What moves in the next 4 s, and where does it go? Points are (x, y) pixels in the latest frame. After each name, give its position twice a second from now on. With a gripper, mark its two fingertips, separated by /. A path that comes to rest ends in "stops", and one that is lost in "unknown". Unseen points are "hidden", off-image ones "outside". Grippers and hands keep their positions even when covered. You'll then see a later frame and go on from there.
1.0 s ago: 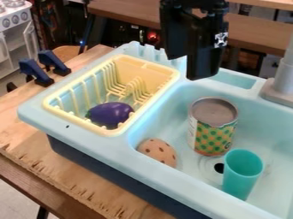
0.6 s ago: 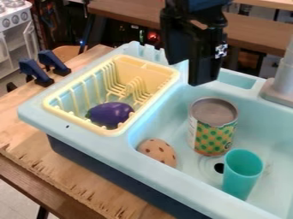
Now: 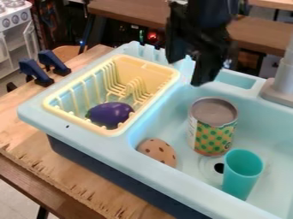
green and yellow patterned can: (213, 127) (213, 127) (213, 127) (213, 127) (214, 127) (216, 127) (225, 131) (244, 140) (262, 150)
black robot gripper: (174, 60)/(201, 84) (171, 68)/(197, 93) (161, 72)/(185, 98) (151, 76)/(173, 103) (159, 75)/(179, 103) (170, 73)/(189, 100) (182, 76)/(202, 103) (194, 87)/(217, 113) (206, 98)/(233, 123)

